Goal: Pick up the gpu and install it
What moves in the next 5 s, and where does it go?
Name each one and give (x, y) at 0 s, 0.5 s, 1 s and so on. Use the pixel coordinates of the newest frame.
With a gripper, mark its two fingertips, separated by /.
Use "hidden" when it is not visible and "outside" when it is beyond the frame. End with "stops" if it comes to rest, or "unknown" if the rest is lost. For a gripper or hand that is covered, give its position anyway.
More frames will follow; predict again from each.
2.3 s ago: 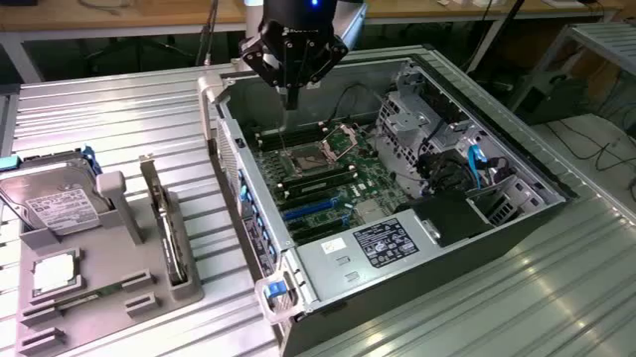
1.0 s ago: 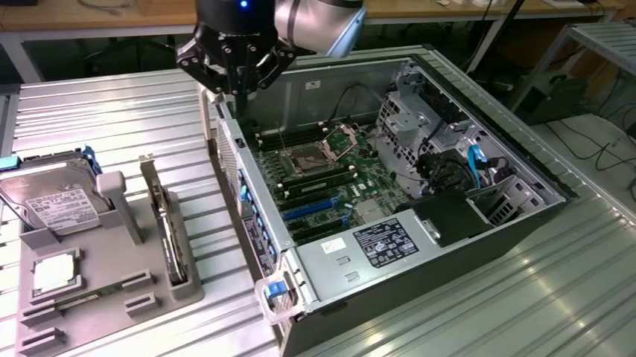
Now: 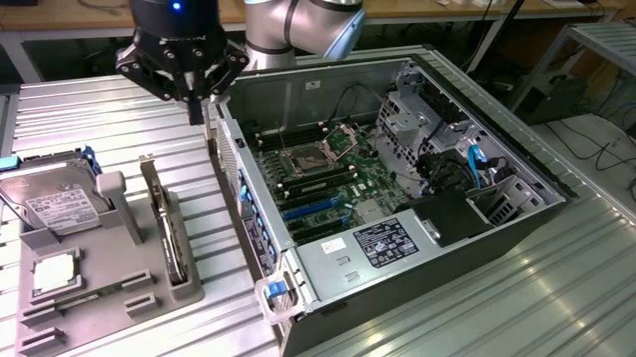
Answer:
gripper: (203, 120)/(203, 120) (177, 124)/(177, 124) (157, 127)/(156, 127) (135, 131)/(135, 131) (121, 133)/(120, 133) (121, 133)/(120, 133) (121, 133)/(120, 133) (131, 132)/(110, 135) (142, 130)/(97, 136) (149, 130)/(87, 141) (154, 147)/(92, 160)

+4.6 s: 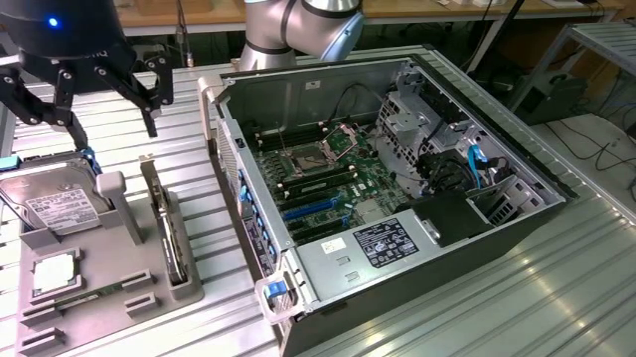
gripper: (150, 133)/(88, 145) (154, 149)/(92, 162) (157, 160)/(96, 173) (164, 169)/(104, 182) (177, 177)/(120, 190) (179, 183)/(123, 196) (181, 191)/(126, 205) (183, 196)/(129, 210) (184, 200)/(131, 214) (185, 204)/(133, 218) (186, 208)/(135, 222)

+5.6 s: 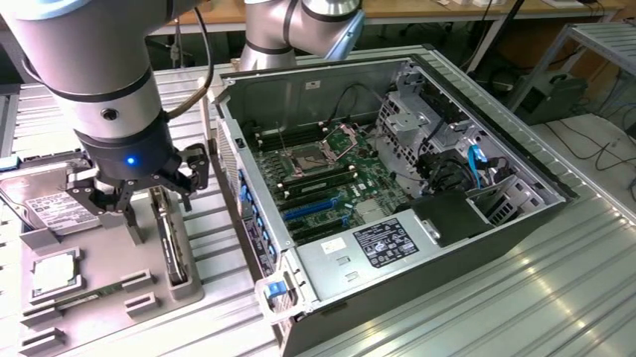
gripper: (186, 207)/(136, 221) (187, 212)/(138, 225) (188, 216)/(140, 230) (190, 223)/(142, 237) (191, 227)/(144, 241) (192, 230)/(146, 244) (192, 231)/(146, 245) (191, 232)/(148, 245) (185, 234)/(155, 244) stops

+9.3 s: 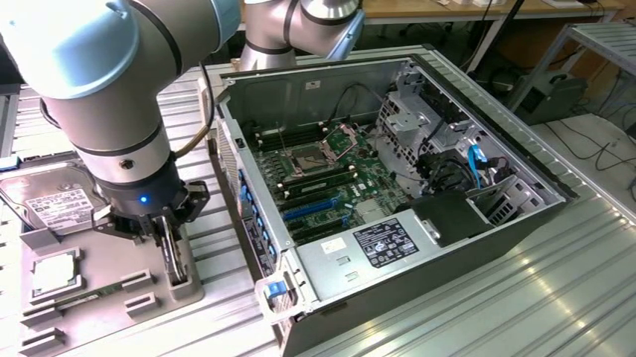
graphics card: (166, 228) (162, 222) (159, 215) (155, 206) (150, 195) (146, 185) (140, 173) (135, 160) (129, 146) (123, 132) (115, 113)
gripper: (176, 237)/(162, 242) (173, 229)/(159, 234) (170, 221)/(155, 225) (167, 211)/(151, 215) (163, 201)/(147, 205) (159, 190)/(142, 194) (155, 177)/(137, 181) (150, 163)/(131, 167) (144, 147)/(125, 151) (139, 131)/(118, 134) (132, 112)/(110, 116)

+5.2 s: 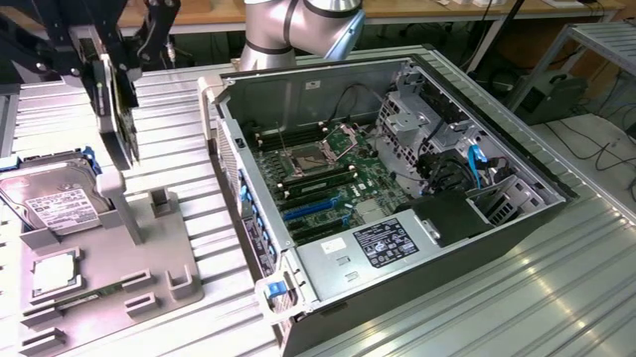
graphics card: (112, 105) (107, 91) (106, 82) (113, 81) (137, 78) (166, 75) (194, 73) (221, 70) (247, 69) (272, 67) (298, 65)
gripper: (130, 104)/(107, 108) (122, 82)/(98, 86) (121, 79)/(96, 82) (122, 79)/(97, 82) (146, 76)/(123, 79) (174, 73)/(152, 76) (201, 70)/(180, 72) (226, 67)/(206, 70) (253, 64)/(234, 67) (277, 62)/(259, 64) (296, 60)/(279, 62)

